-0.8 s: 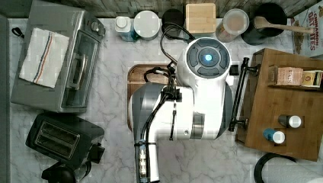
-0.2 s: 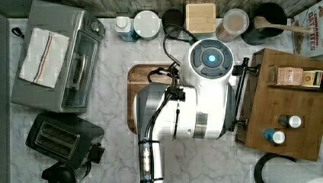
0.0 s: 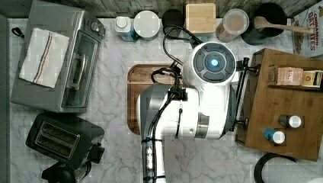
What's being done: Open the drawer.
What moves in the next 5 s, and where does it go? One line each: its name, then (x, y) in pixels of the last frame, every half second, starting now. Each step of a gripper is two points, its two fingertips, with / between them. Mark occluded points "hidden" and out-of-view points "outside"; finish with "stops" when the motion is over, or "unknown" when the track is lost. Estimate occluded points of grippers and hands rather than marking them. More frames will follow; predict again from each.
wooden drawer with black handle: (275, 102) (275, 102) (275, 102) (275, 102) (275, 102) (275, 102) (275, 102) (275, 102) (275, 102) (274, 101) (267, 100)
gripper: (202, 86)/(180, 70) (222, 84)/(199, 74) (254, 90)/(231, 79) (261, 97)/(238, 85) (261, 92)/(238, 85) (255, 92)/(232, 87) (247, 95)/(226, 89) (245, 94)/(224, 87) (239, 97)/(220, 91) (238, 100)/(219, 94) (233, 99)/(214, 90)

